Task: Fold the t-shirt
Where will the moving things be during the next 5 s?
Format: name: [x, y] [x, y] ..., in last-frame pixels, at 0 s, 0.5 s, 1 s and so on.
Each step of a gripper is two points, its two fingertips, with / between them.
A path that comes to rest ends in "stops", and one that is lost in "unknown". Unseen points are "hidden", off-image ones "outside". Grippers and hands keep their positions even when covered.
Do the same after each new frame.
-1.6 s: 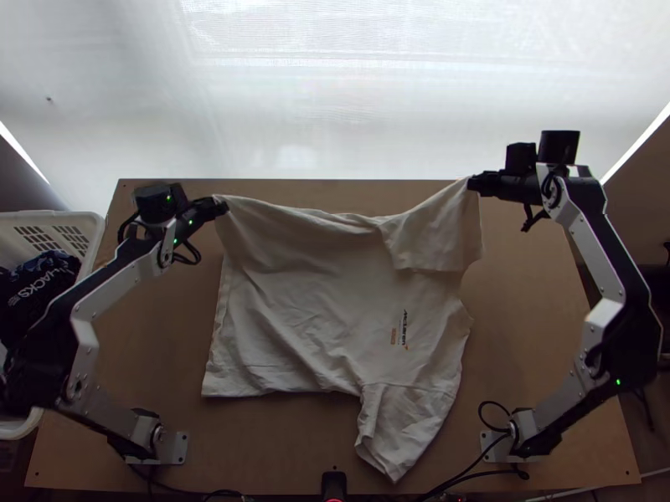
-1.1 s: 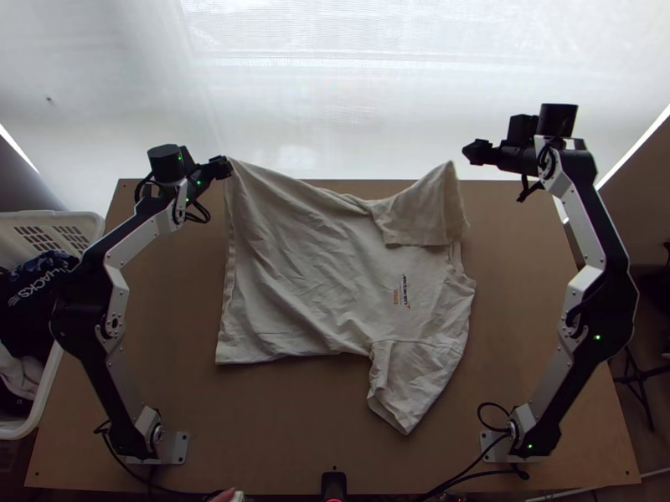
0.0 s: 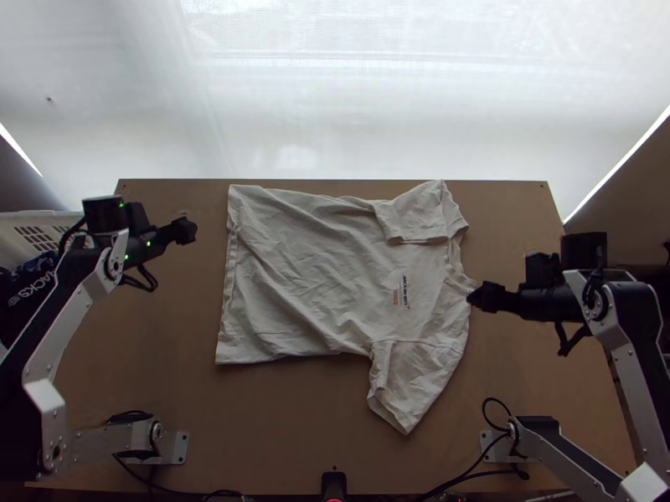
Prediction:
robot's left gripper: [169, 235]/[199, 224] [169, 275]/[200, 268] [168, 277]/[200, 271] [166, 273]/[198, 266] [165, 269]/[196, 261] [169, 300]/[201, 291] [198, 340]/[230, 337] [204, 340]/[236, 342] [206, 340]/[237, 342] [221, 329]/[221, 329] [208, 332]/[223, 334]
robot's right gripper: [464, 294]/[498, 301] [450, 341]/[481, 349] [443, 353]/[472, 359] [438, 355]/[467, 360] [436, 354]/[457, 357] [449, 346]/[449, 346] stops

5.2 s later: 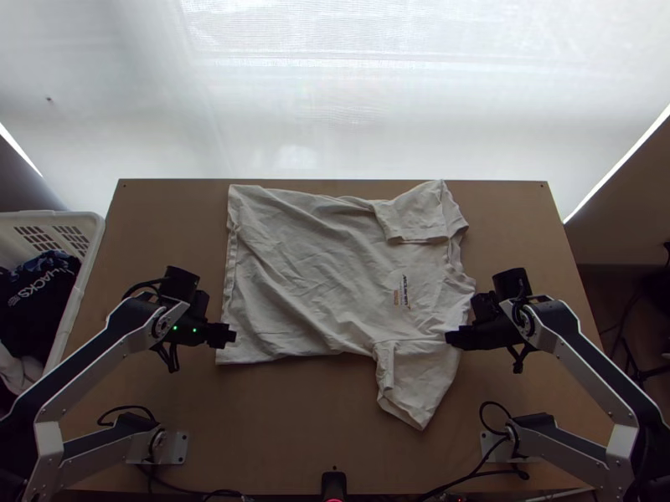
white printed t-shirt: [351, 289] [351, 289] [352, 289] [352, 288] [352, 288] [353, 287] [347, 259] [335, 232] [328, 302] [317, 363] [332, 347]
robot's left gripper: [207, 339]/[228, 342] [224, 335]/[224, 335] [211, 339]/[233, 341] [207, 335]/[233, 339] [211, 339]/[237, 342] [228, 329]/[228, 329] [203, 275]/[203, 275] [167, 221]/[167, 221] [86, 219]/[86, 219] outside [152, 246]/[152, 246]
robot's right gripper: [451, 343]/[452, 343] [451, 343]/[452, 343] [453, 343]/[453, 343] [452, 343]/[453, 343] [452, 343]/[452, 343] [453, 342]/[453, 342] [469, 286]/[470, 286] [485, 225]/[486, 225] [560, 279]/[560, 279] [638, 315]/[639, 315] [495, 258]/[496, 258]

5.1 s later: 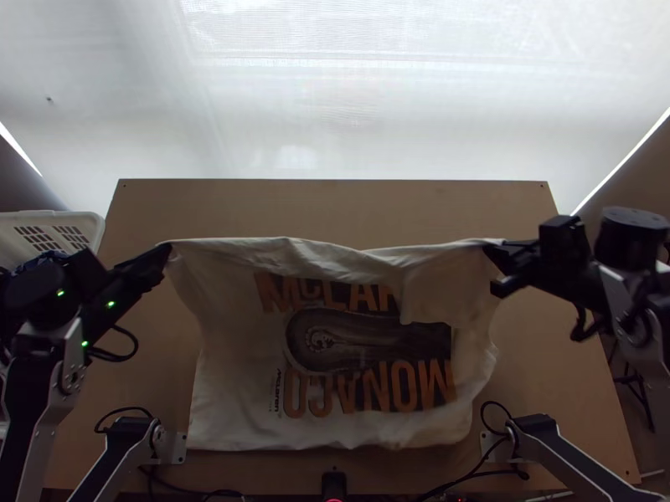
white printed t-shirt: [336, 341] [343, 322] [344, 260] [344, 199] [339, 239] [333, 287] [350, 309] [358, 322] [357, 313] stops
robot's left gripper: [169, 246]/[169, 246] [196, 223]/[196, 223] [200, 190]/[200, 190] [156, 126]/[157, 126] [30, 78]/[30, 78] outside [164, 209]/[165, 209] [214, 237]/[214, 237] [223, 214]/[223, 214] [218, 214]/[218, 214] [219, 227]/[220, 227]
robot's right gripper: [484, 249]/[484, 248] [468, 207]/[468, 207] [467, 175]/[467, 175] [511, 101]/[512, 101] [630, 95]/[630, 95] outside [513, 189]/[513, 189] [465, 227]/[465, 227] [452, 207]/[453, 207] [451, 198]/[452, 198] [455, 213]/[455, 213]

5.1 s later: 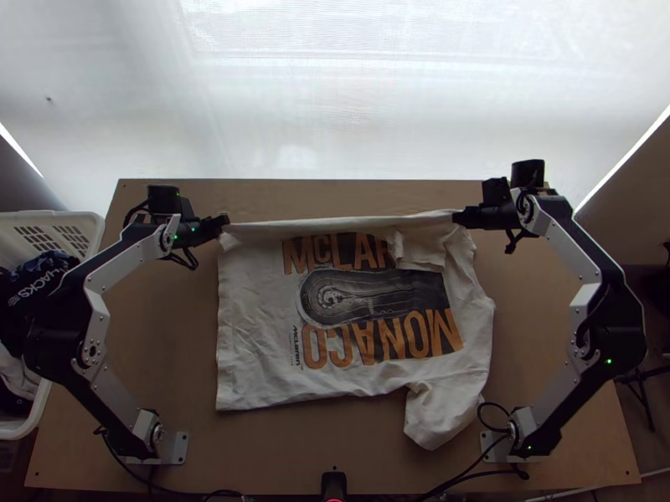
white printed t-shirt: [357, 312] [357, 320] stops
robot's left gripper: [220, 232]/[220, 232] [219, 250]/[219, 250] [223, 274]/[223, 274] [218, 278]/[238, 275] [201, 287]/[231, 285] [199, 305]/[230, 305] [196, 299]/[227, 299] [188, 307]/[220, 305] [196, 365]/[230, 364] [201, 396]/[238, 397] [207, 405]/[241, 410]
robot's right gripper: [456, 218]/[456, 218] [461, 241]/[462, 241] [464, 263]/[465, 263] [457, 267]/[486, 268] [463, 309]/[497, 316] [462, 361]/[496, 375] [460, 370]/[492, 385] [462, 372]/[476, 377] [468, 372]/[469, 372] stops

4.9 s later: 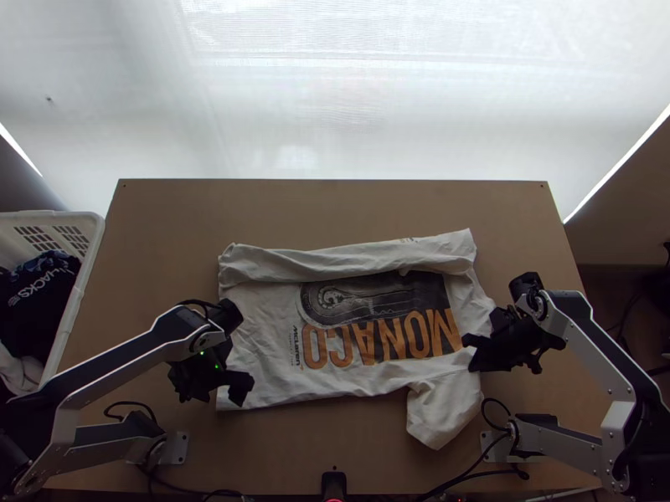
white printed t-shirt: [358, 325] [361, 323] [364, 314] [363, 300] [358, 287] stops
robot's left gripper: [206, 404]/[241, 408] [232, 395]/[232, 395] [238, 354]/[238, 354] [224, 331]/[224, 331] [218, 307]/[218, 307] [223, 294]/[223, 294] [228, 296]/[228, 296] [232, 299]/[232, 299] [227, 296]/[228, 296] [224, 294]/[224, 294] [221, 294]/[221, 294]
robot's right gripper: [468, 370]/[469, 370] [469, 367]/[470, 367] [476, 354]/[476, 354] [484, 330]/[485, 330] [477, 290]/[478, 290] [459, 269]/[459, 269] [452, 264]/[456, 265] [463, 266]/[479, 270] [468, 314]/[484, 318] [463, 326]/[478, 329] [467, 325]/[468, 325]

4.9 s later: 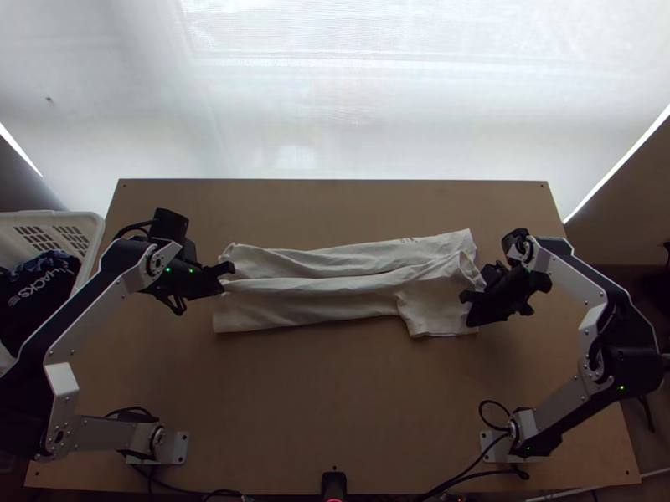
robot's left gripper: [221, 294]/[222, 294] [219, 293]/[220, 293] [219, 292]/[219, 291] [218, 292]/[218, 291] [219, 292]/[220, 292] [220, 293]/[220, 293] [219, 293]/[219, 292] [231, 281]/[232, 281] [240, 279]/[240, 279] [223, 282]/[229, 280] [215, 275]/[244, 263]
robot's right gripper: [466, 325]/[469, 326] [472, 323]/[476, 323] [470, 327]/[487, 326] [467, 326]/[468, 326] [475, 300]/[475, 300] [454, 254]/[454, 254] [454, 248]/[454, 248] [452, 245]/[457, 244] [450, 233]/[482, 230] [386, 245]/[418, 228] [330, 288]/[351, 259]

